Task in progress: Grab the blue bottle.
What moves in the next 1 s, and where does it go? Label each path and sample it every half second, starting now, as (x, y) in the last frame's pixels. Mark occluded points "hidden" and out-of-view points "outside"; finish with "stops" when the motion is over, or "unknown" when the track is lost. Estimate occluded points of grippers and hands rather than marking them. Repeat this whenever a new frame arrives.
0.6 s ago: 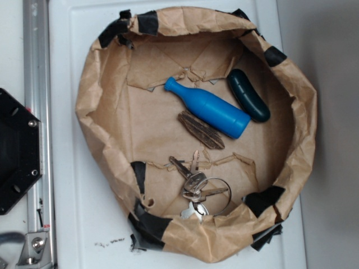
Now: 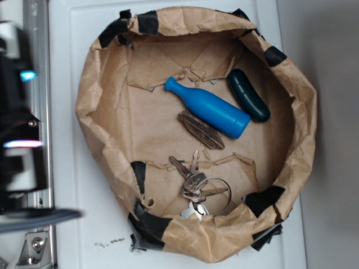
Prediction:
dark green toy cucumber: (248, 96) (250, 93) (254, 89)

